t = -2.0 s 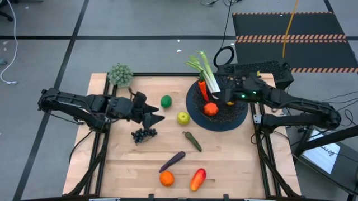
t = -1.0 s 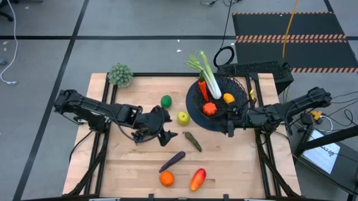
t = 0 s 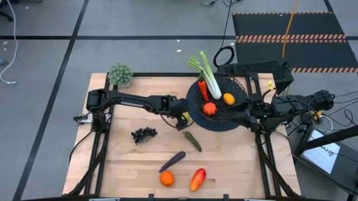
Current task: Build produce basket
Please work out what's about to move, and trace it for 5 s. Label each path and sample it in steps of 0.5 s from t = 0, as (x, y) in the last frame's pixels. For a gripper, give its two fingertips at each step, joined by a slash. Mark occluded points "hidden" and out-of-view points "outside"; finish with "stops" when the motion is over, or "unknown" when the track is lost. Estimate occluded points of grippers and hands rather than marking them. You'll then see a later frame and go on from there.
yellow-green pear: (183, 118) (182, 118) (171, 106) (160, 93) (149, 80) (140, 68) (149, 68) (156, 66) (157, 69) (158, 76) (158, 87)
robot's left gripper: (182, 109)/(186, 121) (181, 110)/(186, 122) (179, 113)/(183, 123) (176, 99)/(181, 107) (149, 77)/(152, 81) (138, 63)/(140, 68) (153, 72)/(156, 70) (154, 65)/(156, 63) (155, 64)/(157, 70) (157, 68)/(158, 79) (159, 82)/(157, 86)
robot's right gripper: (229, 119)/(228, 110) (228, 113)/(229, 104) (223, 105)/(224, 98) (210, 101)/(213, 97) (201, 86)/(202, 84) (200, 89)/(199, 86) (198, 87)/(201, 80) (199, 88)/(203, 81) (200, 88)/(203, 83) (201, 89)/(202, 86) (201, 92)/(201, 88)

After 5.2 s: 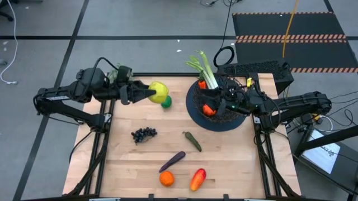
yellow-green pear: (158, 92) (171, 88) (185, 84) (196, 83) (197, 85) (196, 88) (201, 87) (213, 84) (221, 90) (225, 97) (223, 98)
robot's left gripper: (159, 88)/(157, 91) (162, 78)/(163, 81) (186, 75)/(189, 73) (193, 81)/(197, 81) (195, 83)/(198, 85) (193, 86)/(197, 89) (186, 78)/(191, 83) (172, 79)/(180, 84) (160, 88)/(171, 92) (163, 79)/(173, 82) (165, 83)/(174, 88)
robot's right gripper: (200, 95)/(200, 90) (204, 88)/(204, 81) (201, 88)/(205, 74) (200, 90)/(203, 75) (196, 93)/(198, 78) (195, 94)/(196, 82) (199, 93)/(200, 83) (212, 89)/(215, 81) (217, 94)/(223, 88) (223, 103)/(231, 97) (217, 101)/(227, 95)

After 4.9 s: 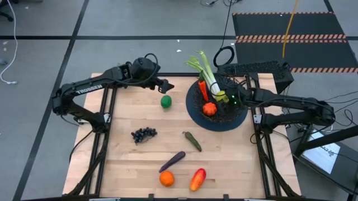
yellow-green pear: (222, 97) (225, 102) (228, 107) stops
green lime: (166, 102) (166, 102) (166, 102) (166, 102) (166, 102) (166, 102) (166, 102) (165, 102) (168, 107) (168, 91) (167, 90)
robot's left gripper: (164, 82)/(174, 86) (167, 90)/(175, 97) (161, 92)/(170, 97) (158, 93)/(170, 96) (155, 91)/(168, 93) (156, 96)/(169, 97) (159, 98)/(171, 100) (161, 101)/(171, 104) (166, 106)/(173, 110) (166, 91)/(172, 94) (165, 92)/(170, 88)
robot's right gripper: (218, 101)/(227, 96) (216, 99)/(226, 95) (213, 98)/(219, 97) (210, 102)/(215, 99) (219, 113)/(219, 108) (224, 123)/(221, 116) (222, 121)/(220, 115) (216, 105)/(218, 102) (216, 93)/(218, 92) (216, 89)/(218, 88) (215, 97)/(215, 94)

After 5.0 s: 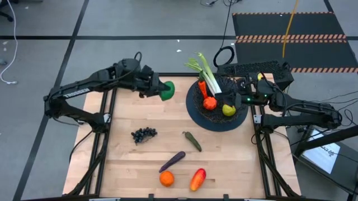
green lime: (167, 90) (170, 90) (174, 88) (173, 86) (172, 85) (172, 87) (175, 88) (183, 98) (179, 109) (173, 111) (172, 108)
robot's left gripper: (165, 92)/(170, 88) (168, 98)/(174, 94) (173, 85)/(176, 92) (173, 80)/(176, 93) (170, 83)/(175, 89) (170, 85)/(175, 90) (173, 82)/(178, 93) (181, 97)/(188, 101) (182, 105)/(185, 116) (171, 105)/(172, 117) (172, 103)/(173, 115)
robot's right gripper: (215, 97)/(215, 94) (217, 105)/(214, 100) (217, 105)/(214, 100) (216, 94)/(215, 98) (216, 86)/(215, 92) (213, 86)/(214, 91) (212, 94)/(212, 101) (211, 97)/(211, 101) (205, 98)/(207, 106) (199, 99)/(202, 107) (188, 102)/(191, 110)

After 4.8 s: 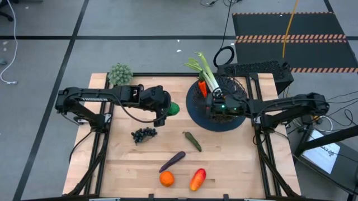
green lime: (172, 109) (174, 107) (176, 107) (178, 109) (188, 106) (205, 101) (216, 106) (221, 105) (221, 105) (220, 107) (219, 112)
robot's left gripper: (171, 103)/(172, 115) (173, 101)/(175, 113) (177, 101)/(178, 113) (178, 102)/(180, 115) (168, 91)/(173, 105) (153, 95)/(158, 105) (151, 110)/(154, 117) (153, 111)/(158, 118) (158, 112)/(163, 118) (157, 111)/(162, 118) (155, 109)/(158, 117)
robot's right gripper: (193, 102)/(196, 110) (181, 103)/(184, 110) (176, 103)/(180, 109) (177, 107)/(180, 110) (184, 102)/(188, 105) (204, 98)/(209, 101) (214, 104)/(221, 107) (219, 104)/(227, 105) (218, 101)/(226, 101) (218, 99)/(227, 100) (214, 103)/(220, 103)

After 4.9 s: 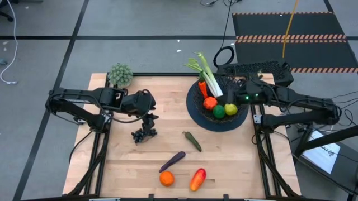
red-orange mango: (198, 179) (198, 179) (198, 179) (198, 179) (198, 179) (198, 179) (198, 179) (197, 179) (195, 161) (196, 129) (200, 99)
robot's left gripper: (156, 109)/(159, 117) (148, 114)/(151, 122) (148, 130)/(152, 137) (149, 141)/(153, 149) (149, 143)/(155, 149) (149, 143)/(155, 149) (149, 142)/(155, 149) (150, 139)/(155, 147) (153, 138)/(158, 145) (155, 131)/(159, 140) (142, 106)/(144, 115)
robot's right gripper: (217, 98)/(223, 100) (201, 127)/(206, 122) (215, 173)/(210, 158) (211, 184)/(202, 170) (208, 191)/(197, 177) (203, 186)/(193, 173) (203, 183)/(193, 171) (202, 181)/(196, 172) (202, 175)/(197, 165) (200, 130)/(199, 124) (204, 99)/(203, 98)

